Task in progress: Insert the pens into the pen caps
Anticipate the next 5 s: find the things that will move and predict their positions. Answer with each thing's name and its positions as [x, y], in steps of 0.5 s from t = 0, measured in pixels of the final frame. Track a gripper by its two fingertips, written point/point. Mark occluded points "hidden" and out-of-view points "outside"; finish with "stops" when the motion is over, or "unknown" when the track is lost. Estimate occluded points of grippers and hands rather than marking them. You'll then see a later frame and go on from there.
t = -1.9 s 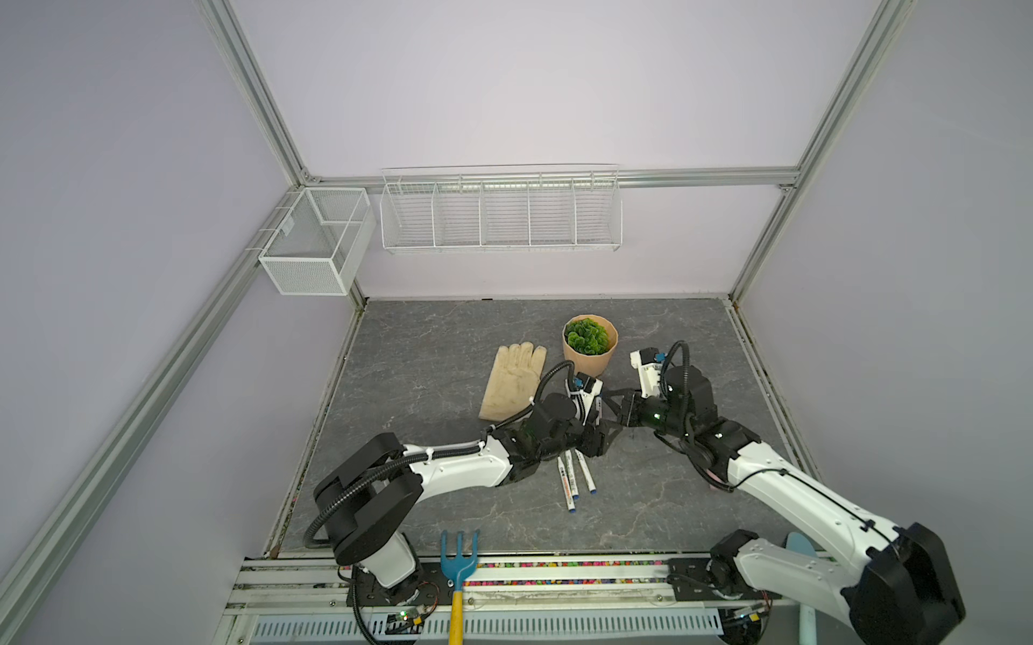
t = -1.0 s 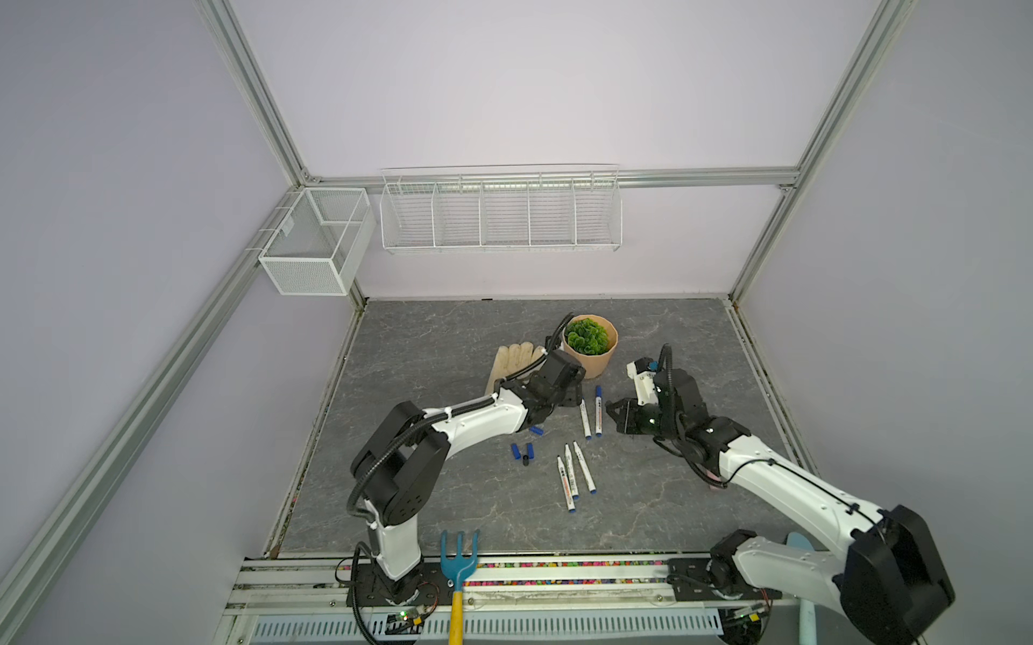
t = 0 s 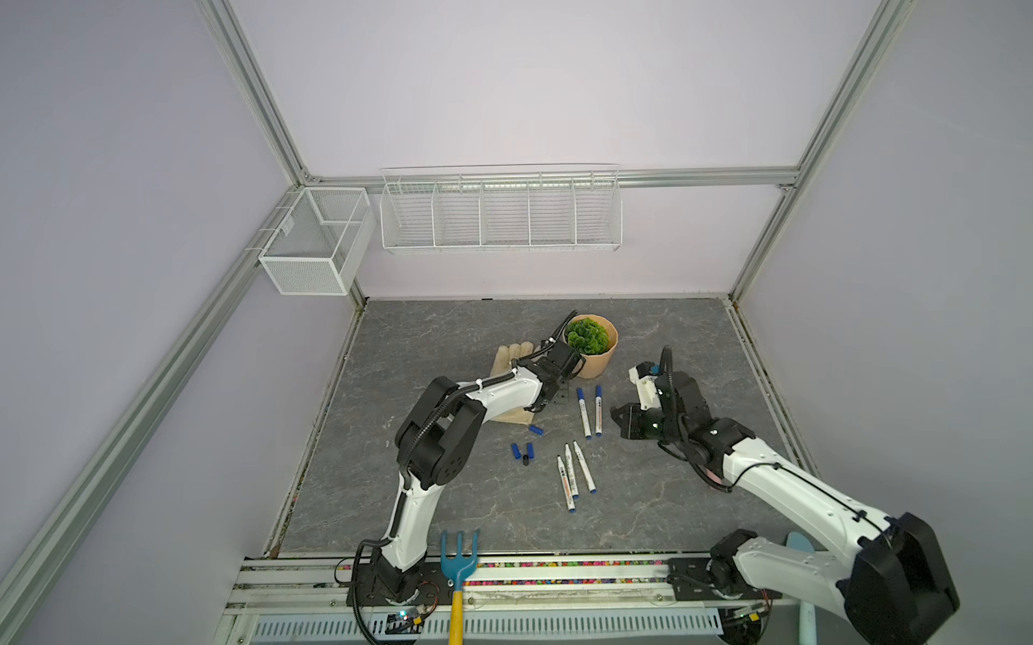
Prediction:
left gripper: [549, 398]/[560, 402] [550, 403]/[561, 405] [552, 406]/[563, 407] [555, 409]/[565, 409] [549, 407]/[558, 410] [565, 419]/[572, 423] [582, 426]/[588, 431] [591, 423]/[597, 428] stops

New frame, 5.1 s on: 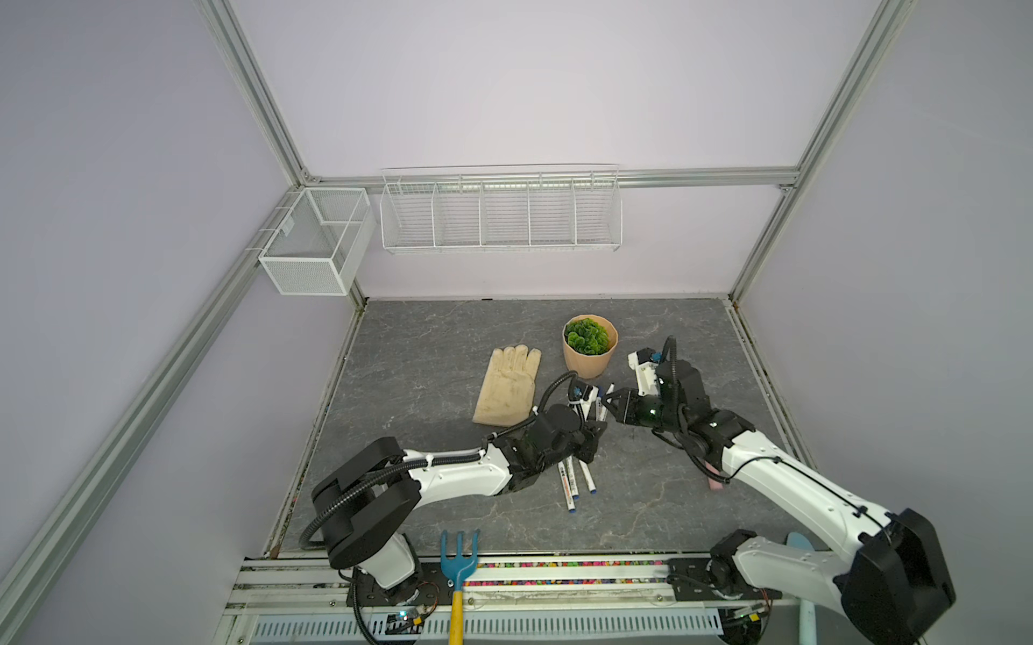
white marker with black tip: [604, 406] [603, 404] [601, 404] hidden hidden [429, 432] [433, 429] [439, 424] [518, 426] [530, 436] [536, 442]
black pen cap: hidden hidden hidden hidden hidden [526, 460] [526, 460] [526, 460] [566, 405] [557, 419] [551, 421]
left gripper: [597, 422]/[604, 427] [599, 418]/[607, 423] [599, 414]/[608, 421] [562, 423]/[569, 428] [531, 436]/[538, 441] [507, 448]/[513, 453] [497, 451]/[504, 456] [497, 447]/[504, 451] [516, 437]/[523, 442] [526, 445]/[532, 450] [531, 450]/[537, 455]
right gripper: [609, 395]/[612, 411] [608, 395]/[611, 411] [606, 395]/[609, 411] [583, 416]/[590, 431] [556, 434]/[566, 448] [531, 449]/[543, 461] [523, 455]/[534, 465] [525, 456]/[533, 464] [566, 402]/[570, 408] [558, 414]/[561, 420] [554, 414]/[558, 421]

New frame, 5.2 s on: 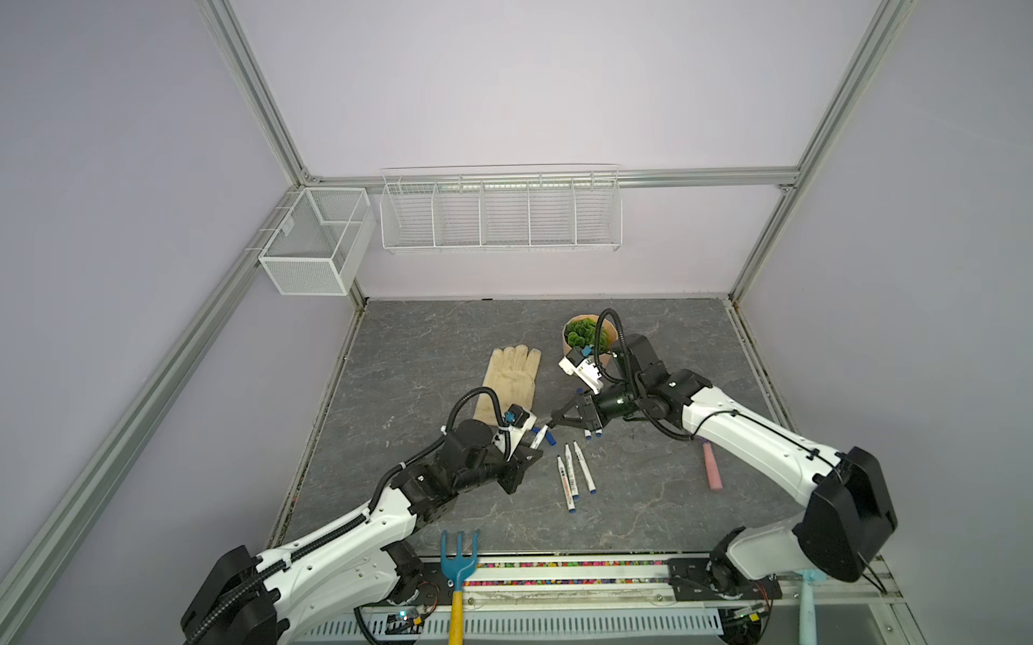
white marker with black tip: [536, 442] [536, 442] [536, 442] [535, 446] [531, 454] [534, 455] [543, 448] [554, 438] [567, 429] [584, 422] [609, 419]
black pen cap: [550, 421] [550, 421] [549, 421] [548, 426] [547, 437] [550, 439] [555, 432] hidden hidden hidden [621, 395]
left gripper: [531, 450]/[537, 455] [531, 450]/[537, 455] [531, 451]/[537, 456] [530, 454]/[536, 459] [527, 460]/[533, 465] [529, 461]/[535, 466] [539, 454]/[546, 459] [552, 446]/[559, 452] [566, 437]/[574, 444] [572, 432]/[579, 443] [569, 431]/[573, 449]
right gripper: [554, 414]/[557, 421] [554, 414]/[557, 421] [553, 414]/[556, 421] [551, 420]/[554, 426] [548, 431]/[552, 437] [550, 432]/[555, 439] [555, 427]/[559, 433] [561, 422]/[565, 429] [568, 417]/[571, 425] [584, 409]/[587, 417] [610, 399]/[614, 405]

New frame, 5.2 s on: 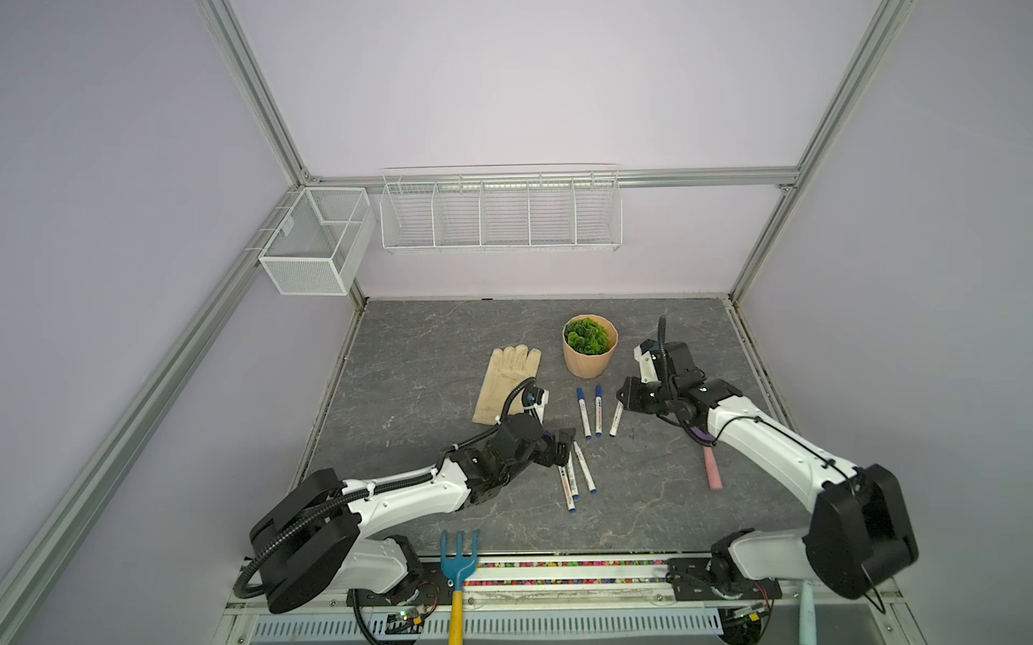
white marker with blue tip: [584, 468] [584, 468] [584, 468] [584, 468] [588, 443] [589, 421] [581, 412] [578, 410] [549, 409] [478, 413] [472, 413]
left gripper: [568, 431]/[571, 451] [541, 440]/[544, 463] [544, 440]/[546, 461] [544, 435]/[547, 455] [548, 434]/[550, 457] [556, 435]/[559, 456] [576, 434]/[584, 446] [577, 426]/[586, 436] [555, 432]/[563, 437] [511, 450]/[517, 454] [500, 455]/[506, 460]
right gripper: [618, 395]/[623, 402] [609, 402]/[615, 410] [591, 414]/[597, 426] [578, 458]/[589, 463] [582, 435]/[591, 439] [584, 412]/[590, 417] [577, 400]/[584, 407] [578, 400]/[584, 411] [573, 405]/[581, 419] [553, 426]/[563, 437] [542, 434]/[555, 442]

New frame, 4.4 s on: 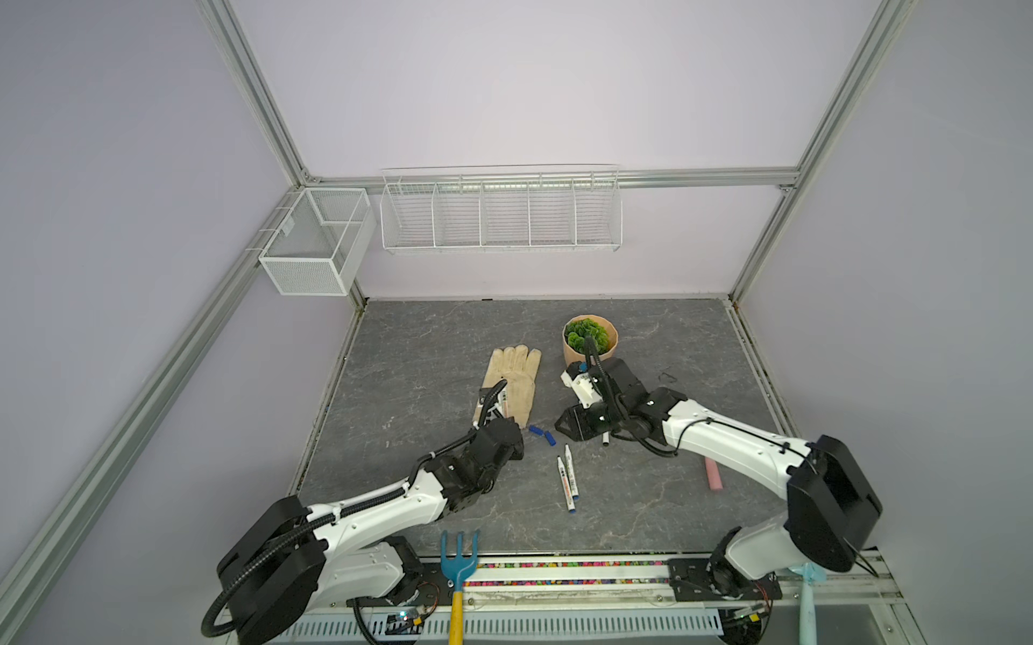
white marker with blue tip: [479, 413] [473, 413] [470, 413] [479, 414] [545, 431] [563, 431] [563, 431] [568, 431] [571, 422] [572, 429] [568, 438]
blue pen cap: [552, 437] hidden hidden hidden [578, 397] [571, 400] [571, 400] [576, 403] [576, 397] [578, 403] [581, 413]
left gripper: [513, 448]/[520, 453] [500, 455]/[507, 460] [499, 455]/[505, 460] [502, 456]/[508, 461] [541, 448]/[549, 453] [557, 448]/[565, 453] [558, 448]/[566, 453] [562, 447]/[570, 451] [566, 437]/[575, 442] [567, 442]/[575, 447] [563, 450]/[570, 455]
right gripper: [555, 424]/[565, 435] [542, 434]/[555, 442] [541, 435]/[552, 443] [546, 437]/[554, 442] [576, 390]/[581, 397] [570, 389]/[575, 397] [570, 389]/[575, 397] [571, 393]/[578, 401] [576, 389]/[581, 397] [578, 396]/[583, 404] [581, 407]/[586, 413]

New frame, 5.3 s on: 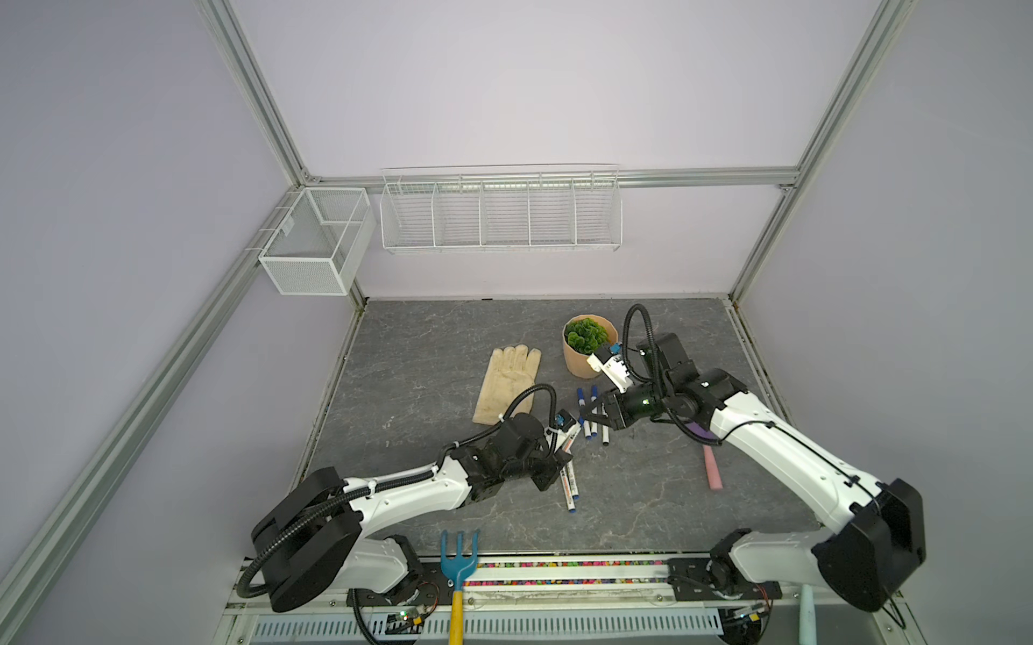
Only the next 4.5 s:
white marker with blue tip: [566, 442] [566, 446] [563, 450] [562, 451] [565, 442] [574, 419] [583, 402] [593, 396] [628, 415] [612, 419]
blue pen cap: [583, 419] [582, 423] [579, 427] [578, 430] [579, 419] [582, 393] [582, 378] [596, 372] [635, 389] [612, 397]
left gripper: [560, 453]/[566, 458] [558, 457]/[564, 462] [554, 461]/[562, 466] [552, 463]/[560, 468] [557, 454]/[565, 459] [571, 434]/[579, 439] [581, 420]/[590, 427] [581, 419]/[590, 431] [564, 429]/[567, 451] [544, 431]/[546, 456]
right gripper: [583, 413]/[587, 419] [581, 417]/[585, 423] [578, 422]/[583, 428] [576, 425]/[581, 431] [576, 424]/[581, 432] [577, 418]/[582, 427] [580, 405]/[586, 412] [590, 400]/[596, 406] [625, 412]/[631, 419] [609, 413]/[617, 421]

